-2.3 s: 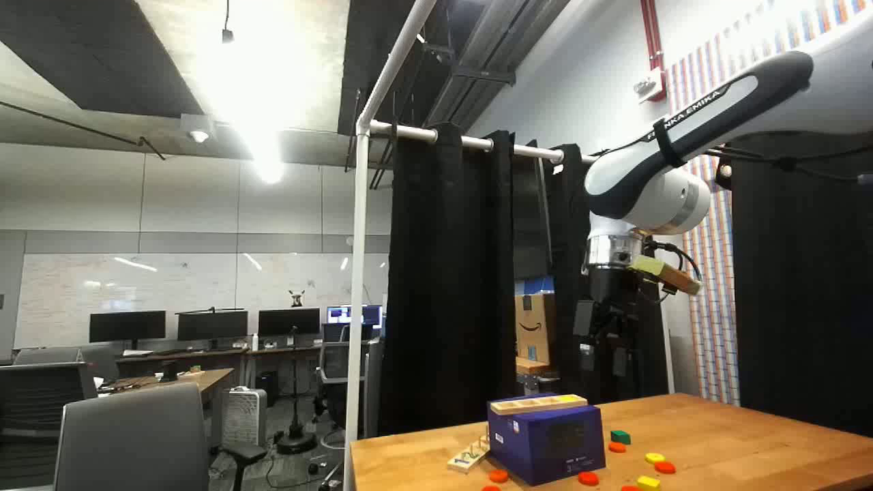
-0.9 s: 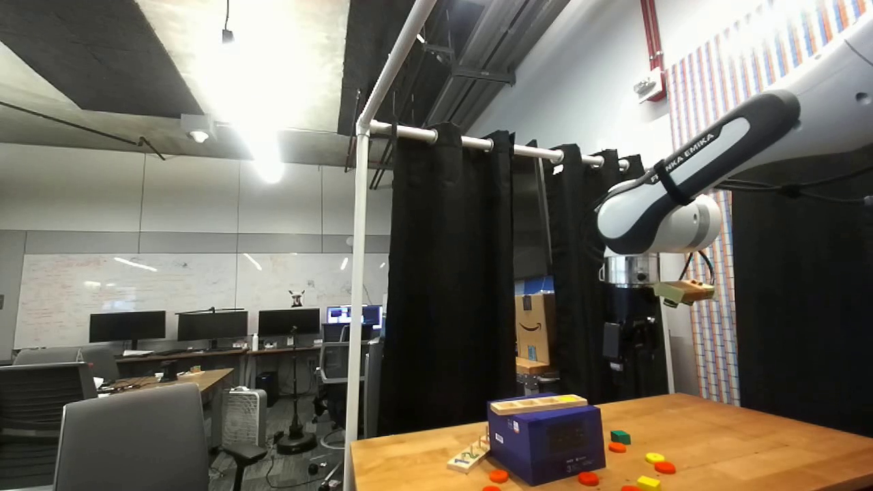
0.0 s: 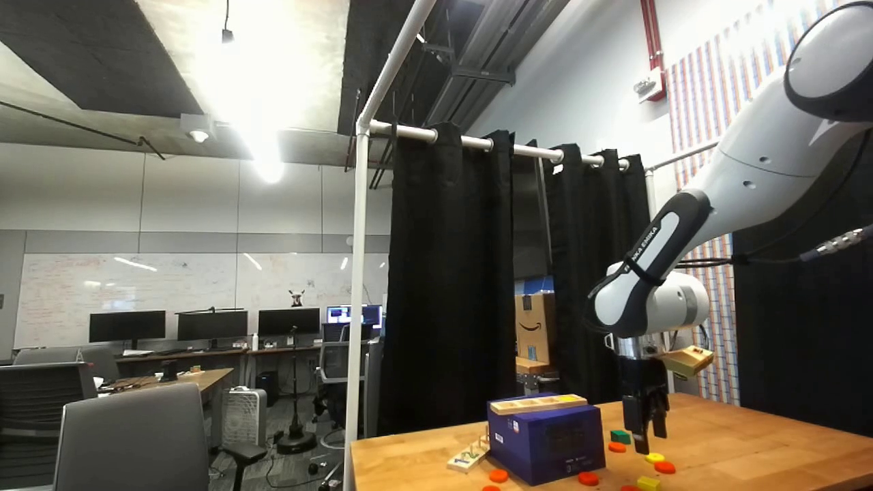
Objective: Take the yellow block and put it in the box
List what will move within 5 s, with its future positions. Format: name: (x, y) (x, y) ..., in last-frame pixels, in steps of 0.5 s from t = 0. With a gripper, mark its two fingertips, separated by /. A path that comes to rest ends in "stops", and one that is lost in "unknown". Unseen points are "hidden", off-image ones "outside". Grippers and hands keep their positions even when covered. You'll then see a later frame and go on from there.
yellow block: (648, 484) (649, 484) (650, 484) (652, 484) (653, 478) (653, 471) (642, 424) (612, 381) (573, 355) (551, 361) (549, 375)
gripper: (660, 437)/(644, 453) (661, 455)/(644, 469) (660, 469)/(641, 481) (656, 479)/(640, 489) (649, 481)/(641, 486) (649, 469)/(641, 473) (638, 423)/(629, 426) (612, 381)/(601, 382) (575, 354)/(564, 354) (553, 362)/(541, 360) (551, 376)/(538, 374)

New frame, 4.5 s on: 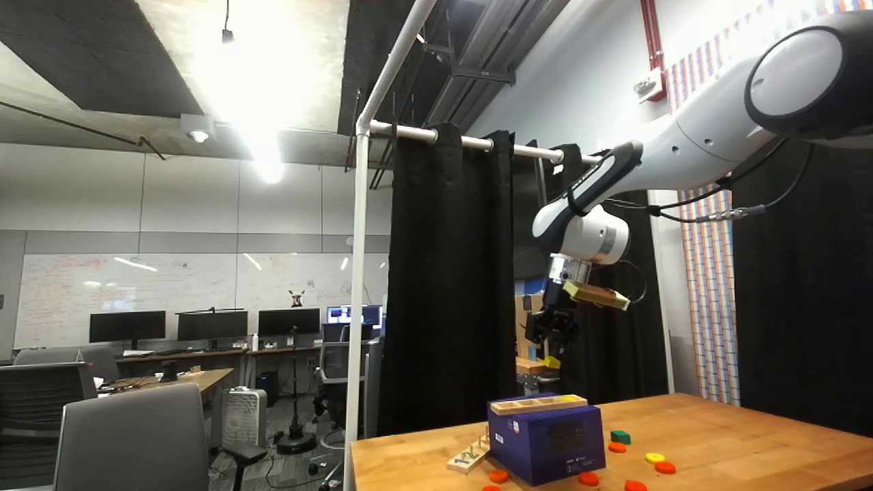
yellow block: (550, 361) (549, 376) (547, 387) (544, 392) (547, 396) stops
gripper: (552, 363)/(540, 361) (551, 377)/(539, 375) (551, 390)/(539, 387) (547, 394)/(535, 392) (552, 397)/(540, 395) (559, 396)/(536, 392) (563, 380)/(531, 374) (594, 343)/(560, 340) (667, 358)/(626, 355) (725, 387)/(677, 387) (750, 391)/(701, 394)

